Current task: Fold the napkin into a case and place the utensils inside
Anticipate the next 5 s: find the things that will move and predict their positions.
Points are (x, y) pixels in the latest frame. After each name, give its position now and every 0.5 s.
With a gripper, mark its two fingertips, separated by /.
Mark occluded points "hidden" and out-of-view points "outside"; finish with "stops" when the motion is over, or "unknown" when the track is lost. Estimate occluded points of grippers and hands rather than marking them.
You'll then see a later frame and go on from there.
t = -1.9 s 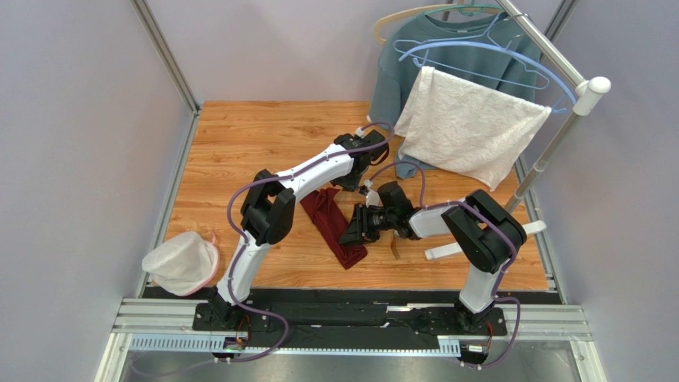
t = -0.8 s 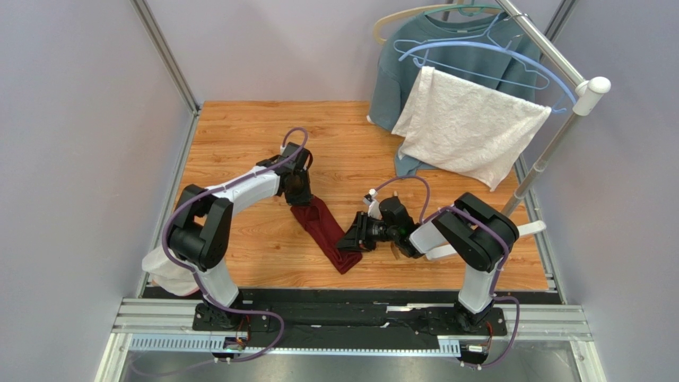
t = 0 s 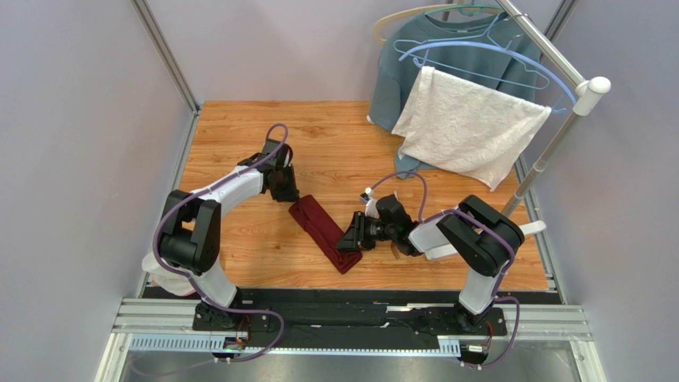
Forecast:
dark red napkin: (326, 233) (326, 233) (326, 233) (326, 233) (326, 232) (326, 233) (329, 224) (333, 215) stops
robot's left gripper: (295, 199)/(298, 198) (293, 201)/(311, 196) (301, 210)/(301, 210) (302, 210)/(302, 210) (302, 207)/(302, 207) (303, 206)/(303, 206) (305, 203)/(305, 203) (307, 187)/(307, 187) (303, 194)/(311, 190) (300, 183)/(310, 178) (302, 183)/(310, 178)
robot's right gripper: (336, 246)/(340, 247) (336, 247)/(339, 248) (336, 248)/(340, 249) (341, 253)/(347, 253) (337, 256)/(343, 256) (320, 253)/(324, 253) (332, 254)/(335, 254) (326, 213)/(338, 209) (320, 200)/(332, 198) (320, 202)/(329, 200) (310, 188)/(317, 186)

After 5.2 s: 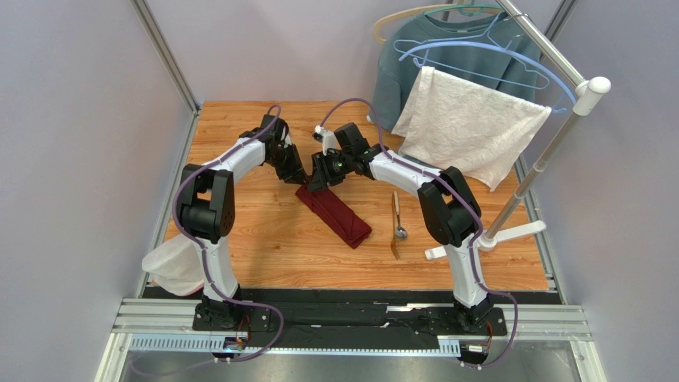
robot's left gripper: (305, 182)/(308, 180) (307, 182)/(307, 182) (308, 184)/(308, 184) (309, 184)/(309, 184) (309, 183)/(309, 183) (301, 184)/(306, 181) (306, 200)/(310, 199) (308, 203)/(312, 202) (310, 194)/(315, 192) stops

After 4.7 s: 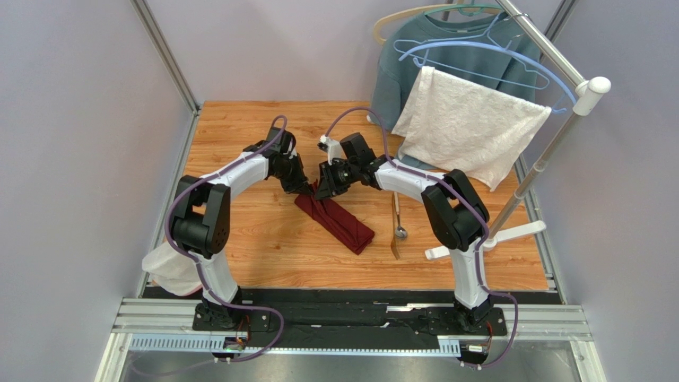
robot's left gripper: (311, 192)/(311, 192) (313, 191)/(313, 191) (313, 187)/(313, 187) (304, 188)/(306, 187) (306, 208)/(311, 207) (305, 202)/(306, 202) stops
robot's right gripper: (315, 198)/(318, 196) (310, 194)/(315, 191) (312, 201)/(317, 198) (316, 200)/(316, 200) (316, 199)/(316, 199) (316, 199)/(316, 199) (312, 202)/(312, 202) (308, 212)/(308, 212) (308, 207)/(313, 207) (299, 192)/(305, 191) (304, 197)/(306, 196)

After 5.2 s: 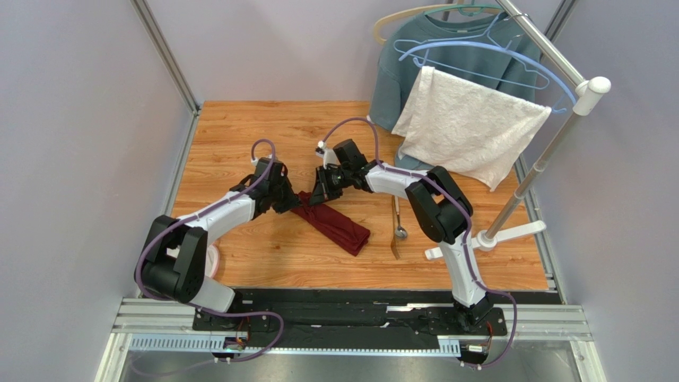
robot's left gripper: (300, 203)/(300, 203) (301, 204)/(301, 204) (300, 204)/(300, 204) (293, 203)/(298, 200) (282, 216)/(286, 213) (289, 208)/(293, 206) (287, 208)/(287, 208) stops
robot's right gripper: (309, 204)/(309, 204) (302, 209)/(302, 209) (296, 210)/(296, 210) stops

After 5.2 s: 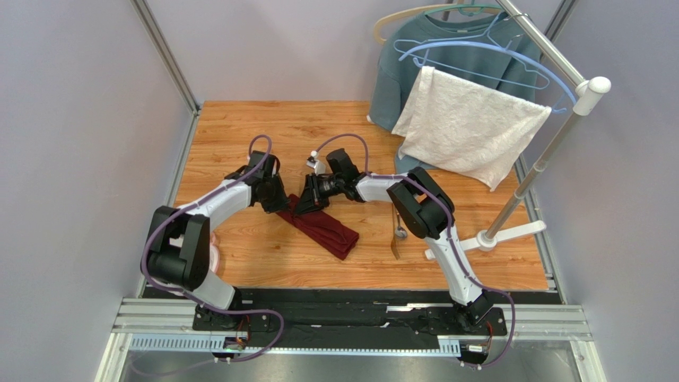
dark red napkin: (320, 227) (316, 228) (310, 228) stops
robot's left gripper: (289, 208)/(289, 208) (290, 201)/(290, 201) (292, 196)/(292, 196) (290, 196)/(291, 195) (283, 199)/(289, 196) (278, 203)/(281, 202) (275, 204)/(277, 203) (277, 204)/(277, 204) (280, 203)/(280, 203) stops
robot's right gripper: (293, 212)/(295, 212) (287, 208)/(288, 209) (282, 203)/(283, 205) (283, 205)/(284, 206) (283, 205)/(285, 206) (282, 205)/(285, 206) (282, 205)/(286, 206) (283, 204)/(289, 206) (287, 197)/(293, 199) (284, 193)/(289, 195) (288, 199)/(288, 199)

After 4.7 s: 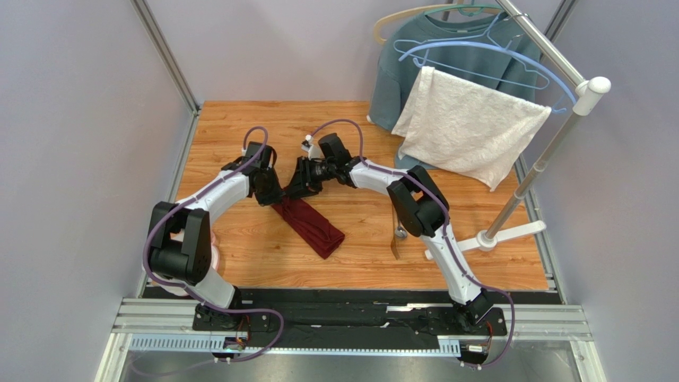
dark red napkin: (309, 225) (312, 225) (307, 230) (303, 232) stops
robot's left gripper: (281, 202)/(281, 202) (281, 196)/(281, 196) (283, 199)/(283, 199) (272, 214)/(281, 209) (256, 226)/(256, 226) (263, 226)/(263, 226) (283, 198)/(283, 198) (293, 196)/(295, 196) stops
robot's right gripper: (285, 194)/(290, 197) (286, 203)/(286, 203) (279, 209)/(279, 209) (276, 214)/(276, 214) (277, 217)/(277, 217) (279, 216)/(279, 216) (296, 208)/(296, 208) (303, 205)/(303, 205) stops

